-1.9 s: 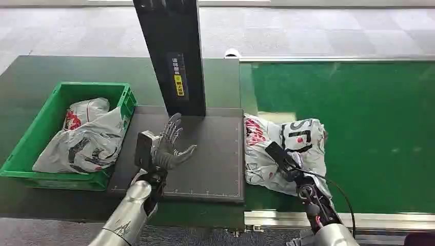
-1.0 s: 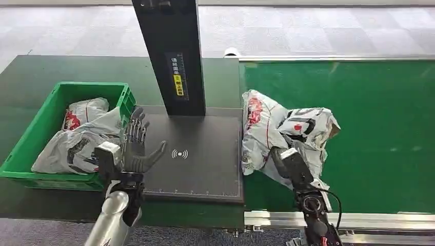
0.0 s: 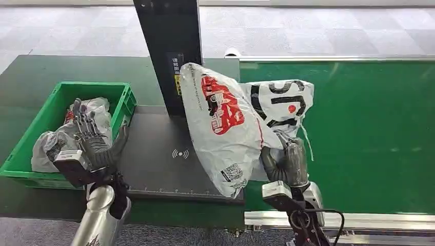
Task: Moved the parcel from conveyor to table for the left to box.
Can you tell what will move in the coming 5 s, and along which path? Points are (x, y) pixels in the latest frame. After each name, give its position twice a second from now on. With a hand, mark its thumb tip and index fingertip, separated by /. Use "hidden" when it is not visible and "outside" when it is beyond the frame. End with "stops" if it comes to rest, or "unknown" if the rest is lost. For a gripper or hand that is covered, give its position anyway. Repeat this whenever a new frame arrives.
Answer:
white parcel with red and black print: (241, 126) (212, 152) (212, 147) (214, 148) (205, 150) (199, 150) stops
left robot hand: (125, 125)/(79, 101) (98, 129)/(41, 114) (98, 133)/(40, 117) (117, 126)/(65, 106) (130, 122)/(83, 98) (135, 117)/(88, 94) (138, 116)/(91, 91) (144, 119)/(99, 93) (152, 126)/(111, 97) (161, 133)/(123, 101) (192, 160)/(193, 116)
right robot hand: (264, 148)/(280, 135) (228, 157)/(235, 144) (225, 150)/(231, 139) (215, 152)/(220, 140) (204, 157)/(205, 143) (198, 160)/(191, 136) (195, 163)/(192, 125) (212, 159)/(222, 119) (244, 150)/(267, 116) (275, 142)/(311, 114) (276, 141)/(314, 112)

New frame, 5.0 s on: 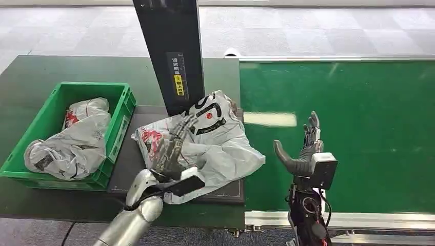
white parcel with red and black print: (198, 149) (200, 150) (203, 154) (203, 158) (203, 159) (203, 159) (204, 158) (204, 157) (204, 155) (203, 145) (191, 129)
left robot hand: (192, 160)/(193, 116) (206, 180)/(220, 149) (211, 172)/(217, 162) (207, 164)/(211, 164) (194, 151)/(200, 152) (199, 163)/(213, 149) (207, 176)/(226, 153) (215, 179)/(228, 162) (217, 175)/(224, 166) (206, 166)/(212, 156) (182, 151)/(186, 136)

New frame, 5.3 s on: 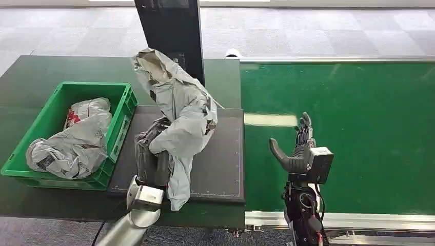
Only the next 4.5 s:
white parcel with red and black print: (177, 124) (92, 81) (62, 52) (69, 32) (74, 60) (78, 121) (62, 126) (37, 139) (55, 135) (65, 132)
left robot hand: (165, 144)/(169, 125) (69, 107)/(59, 95) (48, 78)/(30, 68) (77, 56)/(54, 43) (98, 64)/(77, 52) (113, 92)/(99, 86) (86, 97)/(71, 90) (29, 111)/(14, 117) (75, 112)/(56, 110) (103, 112)/(82, 105)
right robot hand: (272, 139)/(305, 113) (268, 141)/(301, 116) (266, 143)/(299, 118) (265, 145)/(298, 119) (263, 147)/(295, 120) (261, 147)/(292, 121) stops

